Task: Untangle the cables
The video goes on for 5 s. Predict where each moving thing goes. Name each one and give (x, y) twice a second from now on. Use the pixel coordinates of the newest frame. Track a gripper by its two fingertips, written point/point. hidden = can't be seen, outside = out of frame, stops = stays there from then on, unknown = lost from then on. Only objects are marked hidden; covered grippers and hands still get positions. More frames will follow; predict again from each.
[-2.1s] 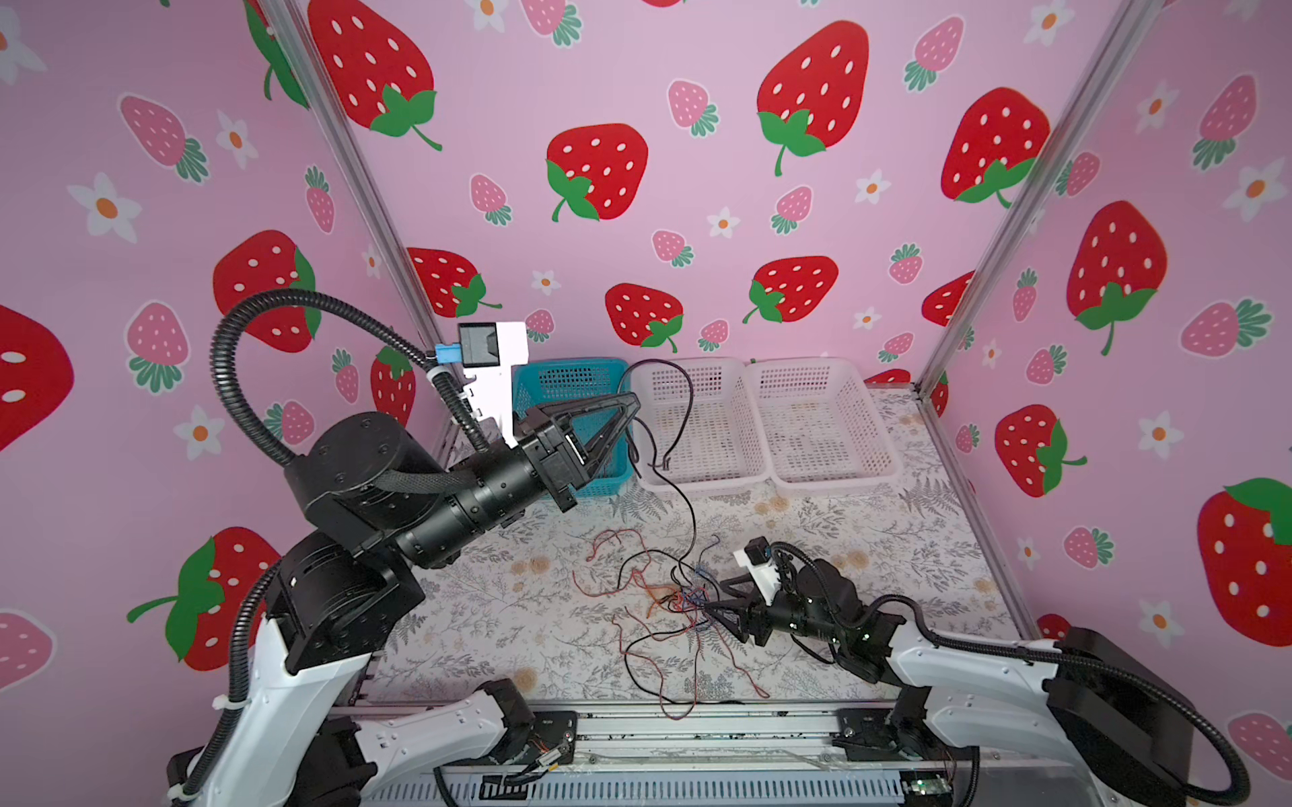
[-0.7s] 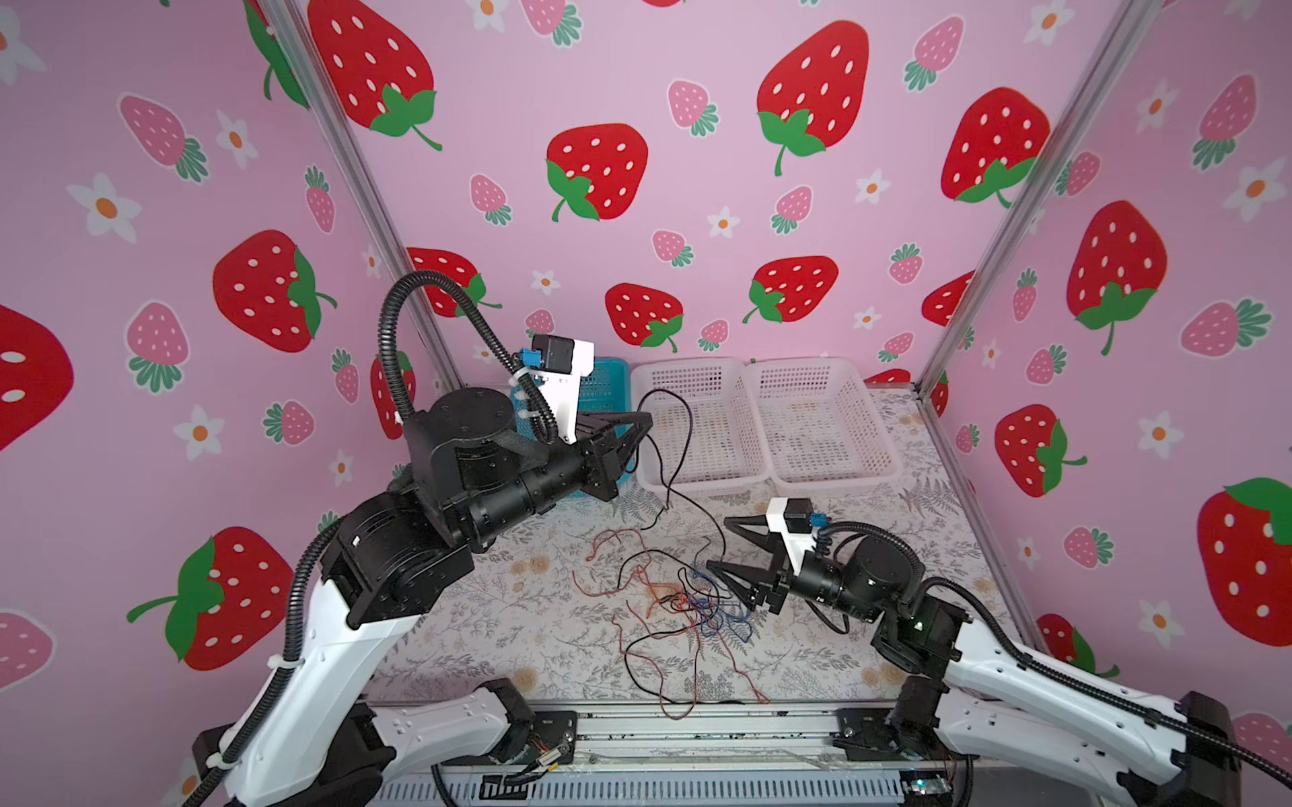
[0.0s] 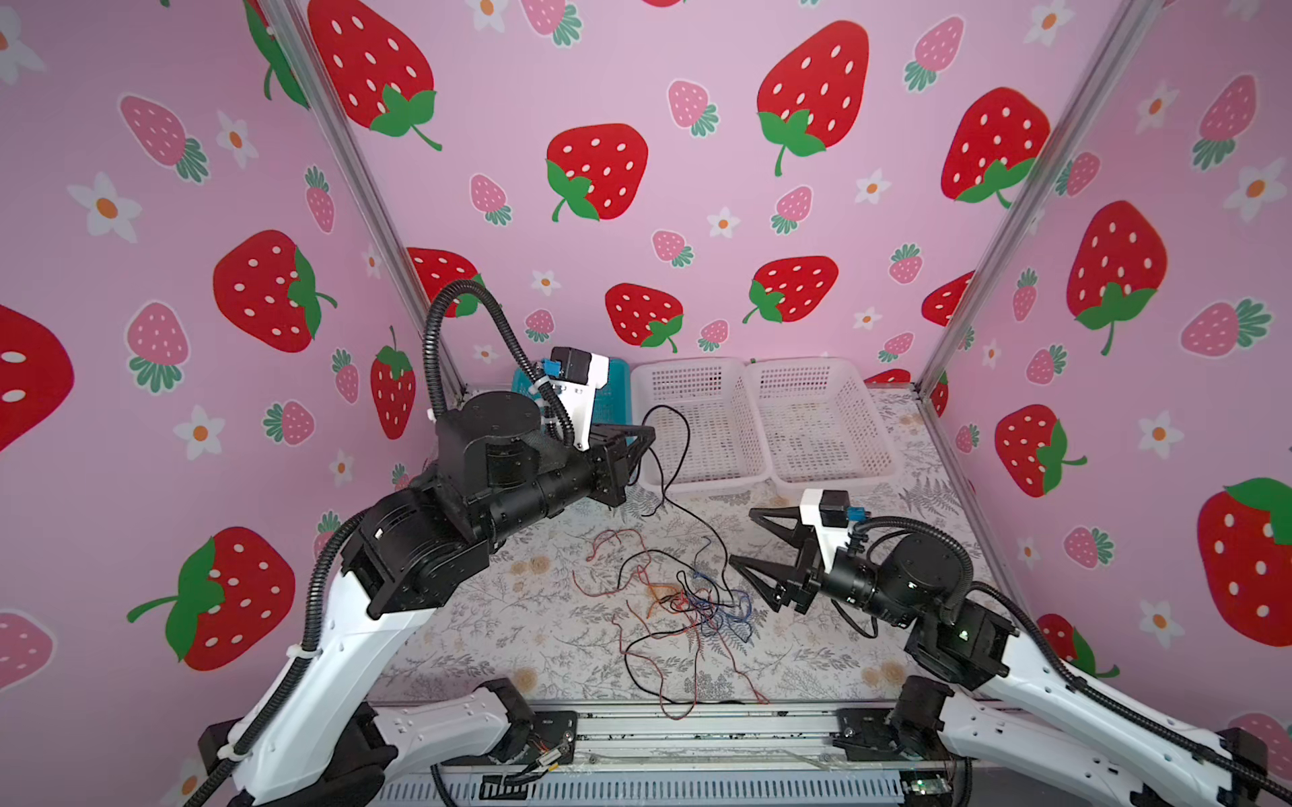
black cable: (682, 498) (686, 500) (673, 564) (711, 531) (747, 478) (725, 446) (713, 434) (725, 448) (698, 484) (677, 513) (679, 514)
red cable: (715, 638) (715, 638) (713, 641) (712, 646) (710, 651) (708, 656) (707, 658) (701, 650) (694, 612) (688, 581) (686, 580)
red cable: (662, 642) (662, 642) (662, 642) (662, 642) (663, 642) (665, 642) (666, 642) (668, 638) (667, 626) (670, 617) (684, 614)
red cable: (664, 599) (664, 599) (664, 599) (666, 601) (669, 604) (676, 606) (678, 605) (678, 601) (678, 584) (678, 571) (678, 571)
blue cable: (717, 607) (717, 607) (718, 604) (725, 604) (733, 606) (741, 610) (745, 611) (745, 611) (738, 606) stops
robot's left gripper: (652, 433)/(654, 434) (649, 434)/(651, 435) (629, 441)/(640, 443) (631, 477)/(650, 479) (667, 532)/(689, 535) (721, 546)/(740, 564) (726, 540)/(748, 556) (740, 538)/(742, 539) (708, 454)/(709, 455) (704, 433)/(705, 433) (703, 434)/(704, 435)
robot's right gripper: (731, 557)/(750, 514) (711, 565)/(712, 564) (730, 565)/(730, 564) (740, 556)/(741, 555) (766, 452)/(767, 451) (736, 391)/(736, 390) (724, 395)/(725, 394) (753, 422)/(754, 420) (766, 503)/(774, 498) (716, 569)/(730, 541) (698, 575)/(709, 551)

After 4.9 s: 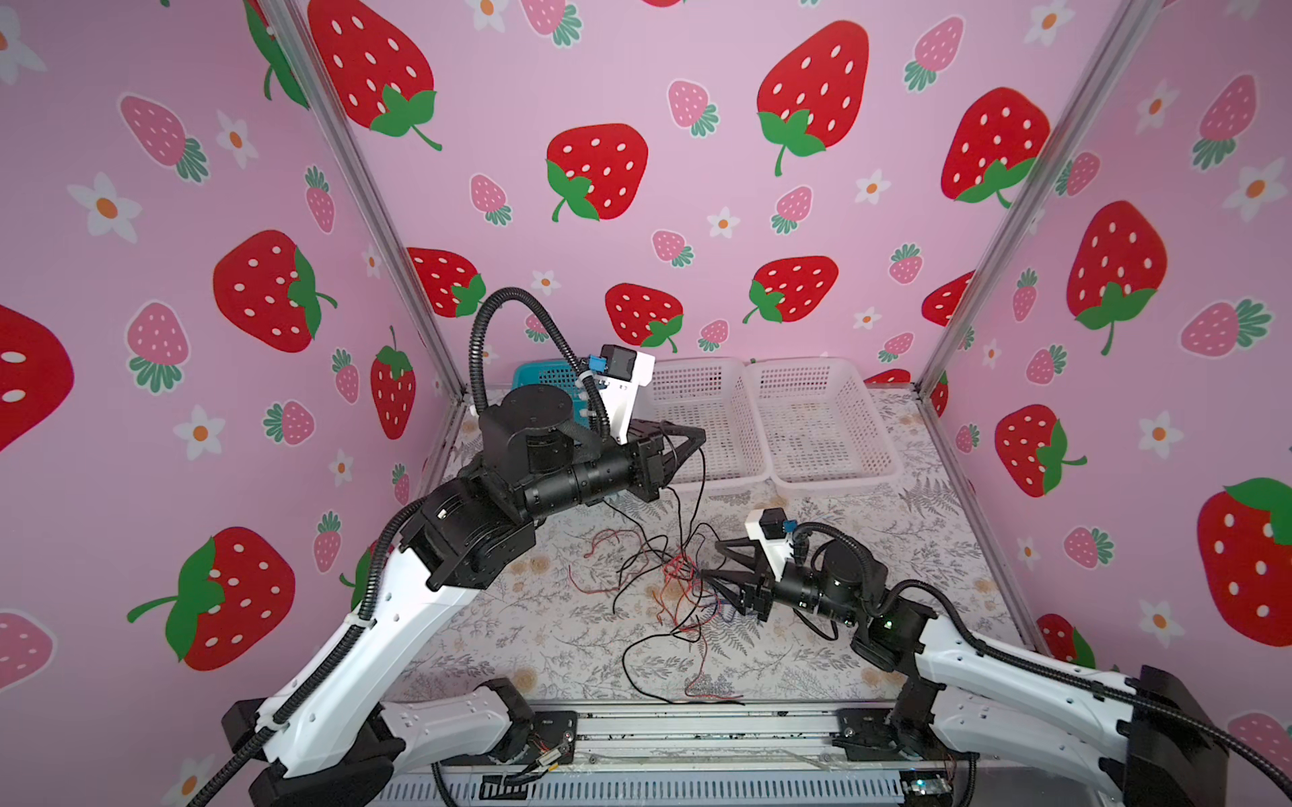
black cable: (680, 514) (674, 517) (664, 526) (658, 513) (669, 474) (680, 435) (690, 417) (701, 430) (704, 439) (698, 441) (692, 444)
red cable: (686, 581) (687, 574) (694, 567) (704, 565) (718, 564) (732, 563) (747, 553) (762, 529) (769, 511) (762, 503) (755, 494)
red cable: (684, 613) (688, 610) (688, 610) (682, 622) (686, 629) (690, 636) (696, 636) (705, 627) (713, 621) stops
red cable: (678, 571) (679, 574) (682, 585) (686, 596) (691, 603) (696, 609) (701, 613) (707, 613) stops
robot's left gripper: (703, 435)/(705, 436) (698, 433)/(699, 433) (675, 436)/(676, 436) (585, 401)/(587, 401) (593, 372)/(595, 373) (680, 319)/(682, 320) (729, 310)/(730, 310) (733, 350)/(740, 351) (724, 376)/(746, 379) (661, 440)/(700, 456) (666, 527)/(697, 557)
robot's right gripper: (702, 573)/(716, 546) (696, 567)/(701, 556) (709, 557)/(709, 556) (756, 567)/(757, 567) (762, 567)/(762, 567) (768, 565)/(769, 564) (776, 564)/(776, 564) (795, 537)/(796, 537) (798, 511)/(799, 510) (795, 497)/(795, 496) (783, 495)/(783, 494)

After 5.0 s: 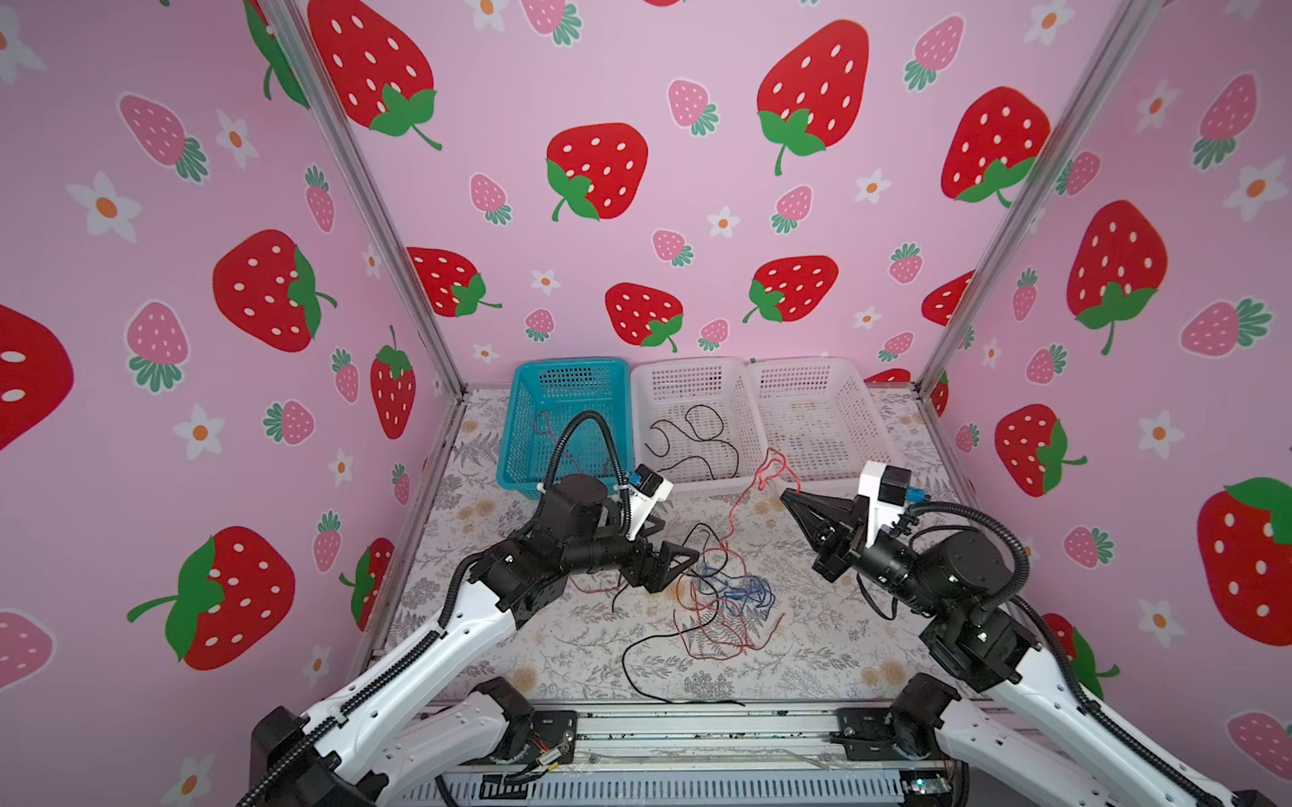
red cable: (755, 494) (752, 494) (754, 497) (757, 500) (758, 521) (782, 515) (745, 468) (651, 422) (593, 418) (576, 430) (569, 437)
red cable: (723, 619) (718, 623) (716, 628) (715, 633) (667, 560) (637, 540) (616, 553) stops
red cable: (711, 609) (711, 609) (709, 608) (707, 605) (672, 575) (643, 565) (631, 558) stops
robot's left gripper: (666, 527)/(697, 557) (679, 557)/(700, 585) (690, 584)/(691, 585) (677, 570)/(678, 571) (648, 515)/(649, 517) (618, 493)/(620, 495) (571, 544)/(573, 544) stops
robot's right gripper: (783, 495)/(783, 494) (779, 497)/(780, 496) (781, 498)/(781, 498) (788, 509)/(788, 508) (790, 533)/(790, 533) (802, 529)/(802, 529) (787, 486)/(787, 485) (660, 395)/(660, 395) (595, 385)/(595, 385) (588, 414)/(589, 413) (578, 423)/(593, 413)

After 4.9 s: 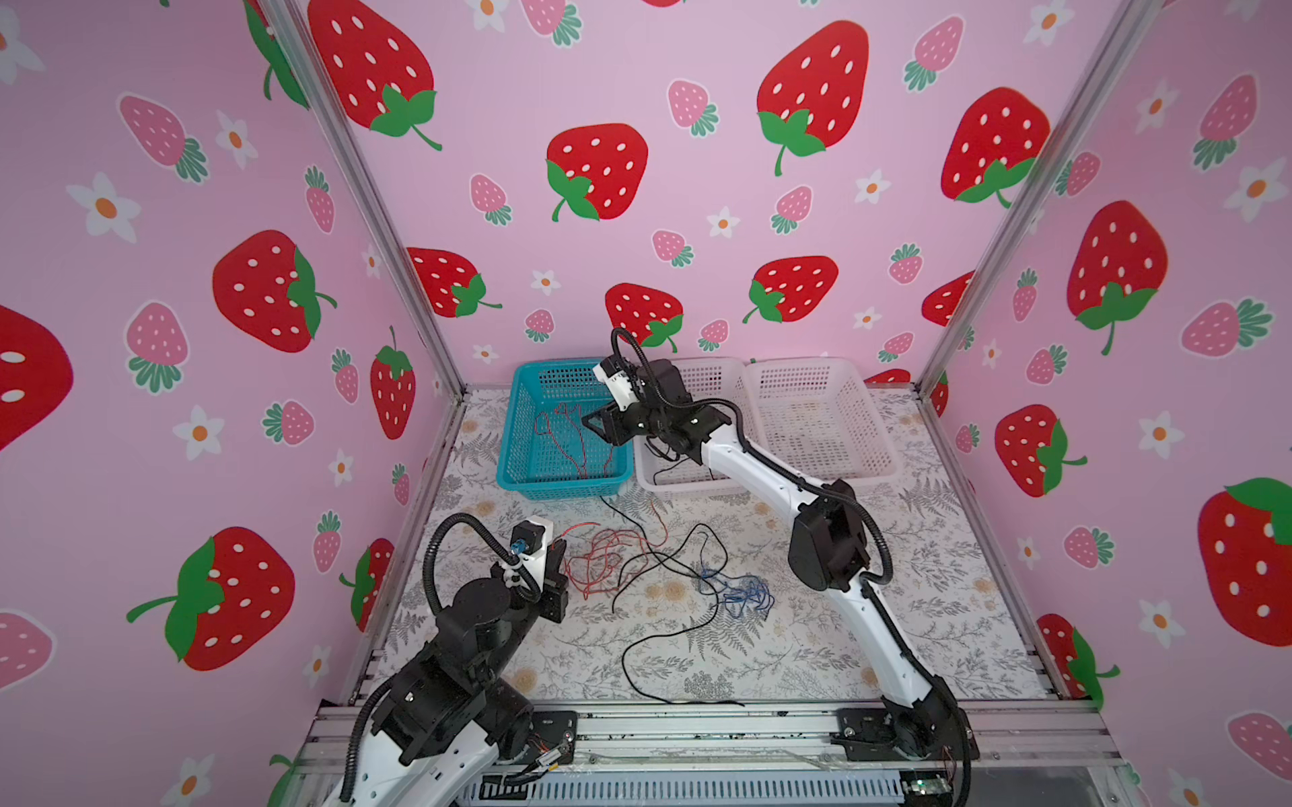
red cable: (610, 563) (621, 551) (632, 539) (636, 510) (640, 514) (632, 523) (620, 560) (609, 597) (598, 633) (593, 543) (588, 452)
red cable: (630, 555) (637, 567) (645, 580) (644, 567) (654, 581) (658, 577) (680, 568) (702, 558) (725, 549) (735, 554) (745, 560)
robot's left gripper: (563, 542)/(565, 543) (571, 546)/(572, 546) (578, 520)/(580, 521) (588, 500)/(590, 500) (597, 500)/(598, 500) (592, 498)/(593, 498) (584, 518)/(586, 518) (572, 581)/(573, 582) (538, 615)/(540, 616) (540, 509)/(543, 510) (573, 416)/(575, 416)
robot's right gripper: (581, 421)/(592, 414) (624, 418)/(650, 397) (718, 510)/(741, 478) (696, 590)/(707, 552) (639, 592)/(653, 564) (650, 572)/(651, 569) (668, 555)/(668, 554) (713, 524)/(714, 523) (737, 520)/(738, 519) (756, 528)/(757, 527) (755, 530)/(756, 529)

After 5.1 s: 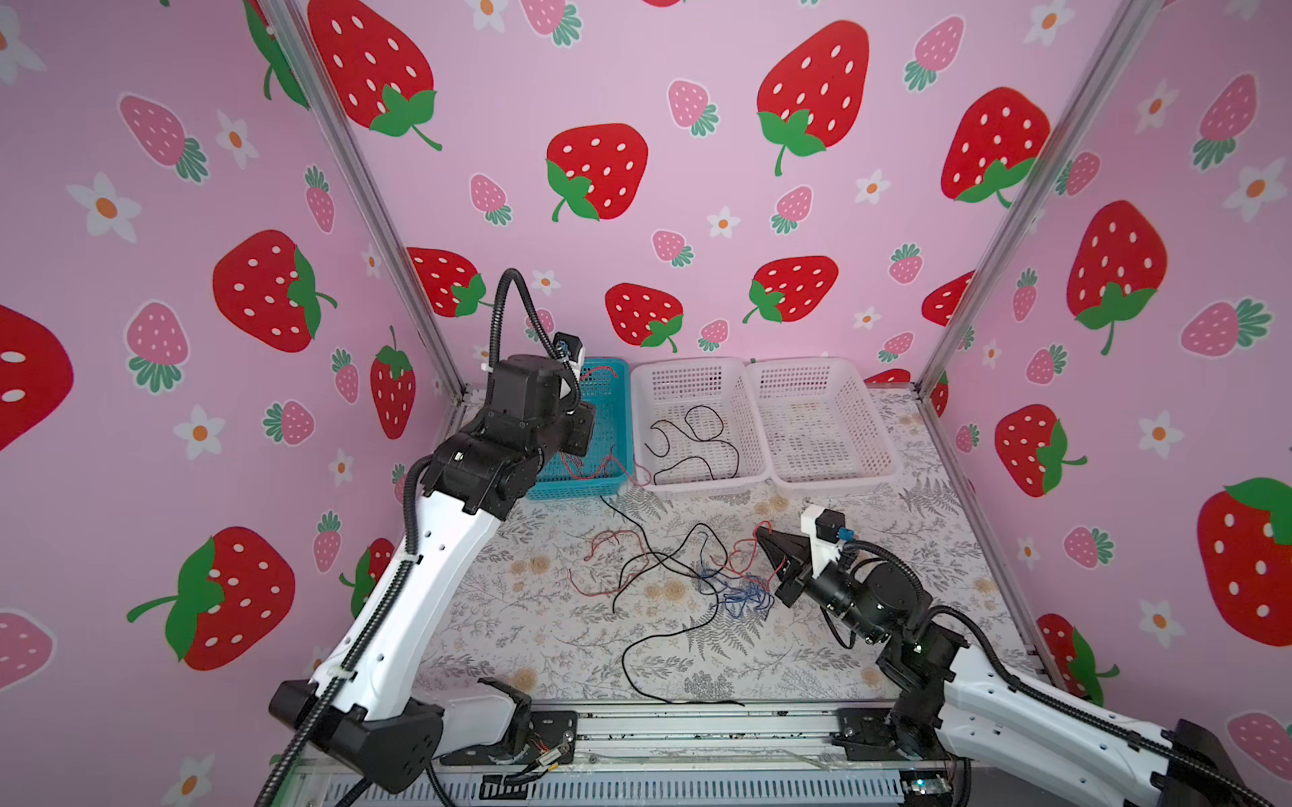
red cable: (587, 434) (578, 442) (569, 450) stops
red cable: (747, 561) (745, 564) (743, 567) (743, 567) (743, 567) (716, 530) (683, 484) (640, 458) (589, 444) (573, 450) (571, 454)
robot's left gripper: (574, 404)/(576, 405) (542, 381)/(544, 381) (548, 434)/(553, 434) (542, 436)/(565, 436) (526, 393)/(561, 388) (496, 421)/(541, 407) (483, 528)/(537, 507) (489, 553)/(540, 529) stops
robot's right gripper: (755, 531)/(756, 530) (750, 537)/(750, 536) (745, 540)/(746, 539) (745, 540)/(746, 539) (745, 540)/(746, 539) (743, 520)/(744, 519) (710, 474)/(711, 473) (631, 427)/(632, 426) (585, 410)/(586, 409) (579, 427)/(584, 424) (579, 432)/(594, 420)

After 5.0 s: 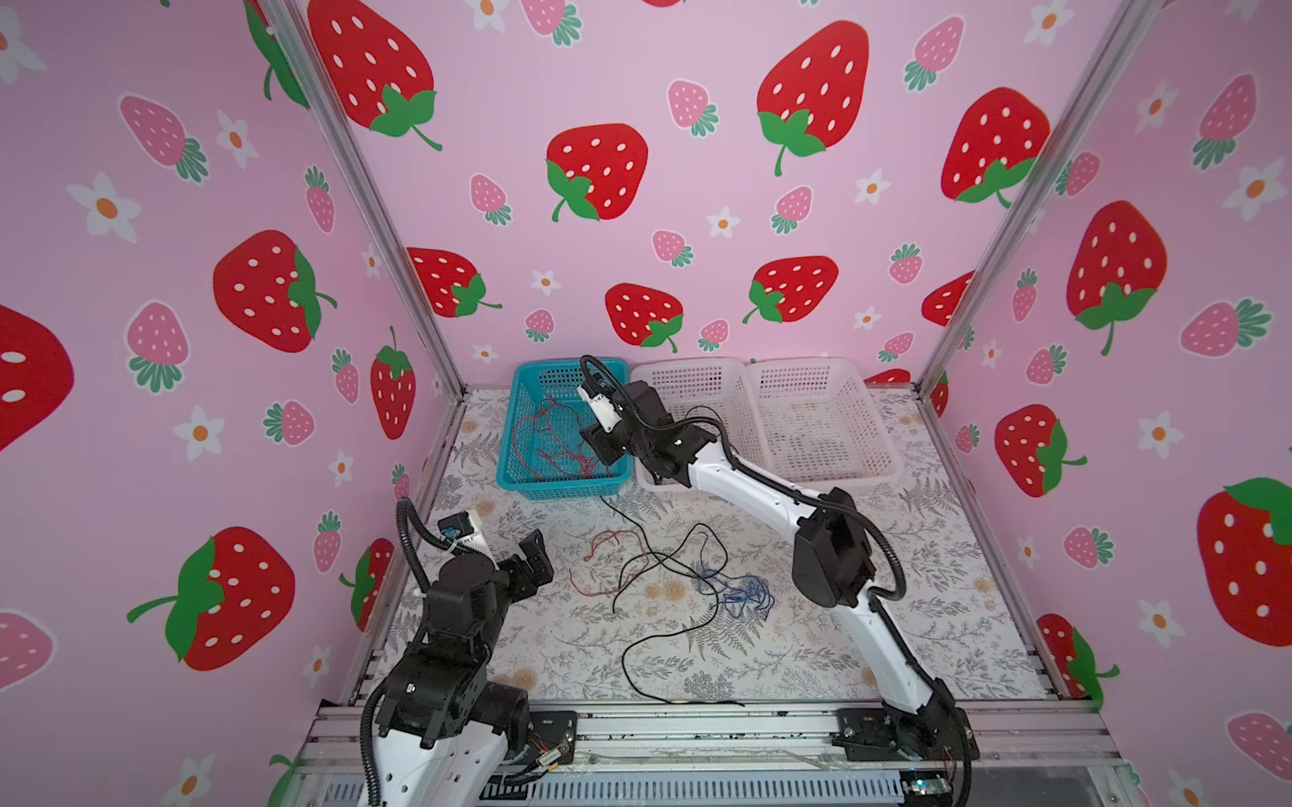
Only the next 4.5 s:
black cable: (666, 555) (666, 555) (666, 555) (664, 556) (656, 550) (652, 534) (659, 501) (674, 444) (689, 403) (698, 403)
blue cable: (743, 597) (743, 597) (743, 597) (740, 595) (726, 585) (698, 570) (677, 556) stops
robot's left gripper: (485, 554)/(539, 534) (491, 555)/(545, 536) (494, 555)/(547, 536) (496, 555)/(550, 537) (497, 555)/(551, 537) (499, 556)/(553, 538) (500, 556)/(554, 538) (502, 556)/(556, 539) (505, 556)/(559, 540) (525, 560)/(577, 549)
robot's right gripper: (579, 432)/(594, 420) (647, 509)/(673, 486) (666, 550)/(693, 541) (670, 537)/(686, 538) (670, 524)/(671, 524) (651, 500)/(653, 500) (657, 464)/(659, 463) (681, 404)/(683, 402) (683, 342)/(685, 341) (695, 332)/(696, 332)

